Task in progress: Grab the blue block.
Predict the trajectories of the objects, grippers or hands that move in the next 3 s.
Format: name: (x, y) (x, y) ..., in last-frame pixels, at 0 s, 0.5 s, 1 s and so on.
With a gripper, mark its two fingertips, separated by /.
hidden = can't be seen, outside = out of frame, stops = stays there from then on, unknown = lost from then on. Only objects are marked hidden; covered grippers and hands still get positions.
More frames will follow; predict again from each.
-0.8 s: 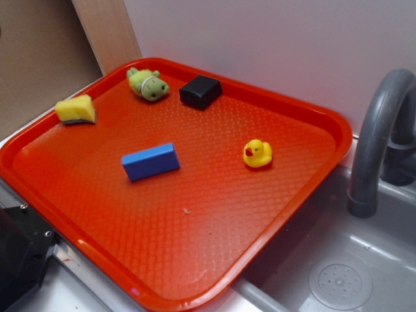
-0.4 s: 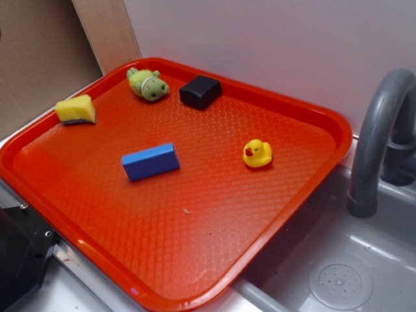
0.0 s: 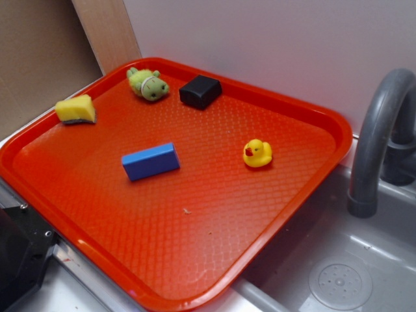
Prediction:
blue block: (151, 162) (151, 162) (151, 162) (151, 162) (151, 162) (132, 140) (113, 117)
black robot gripper: outside outside (118, 138)/(109, 103) (121, 164)/(114, 125) (127, 207)/(122, 162) (116, 180)/(110, 145) (105, 154)/(98, 128)

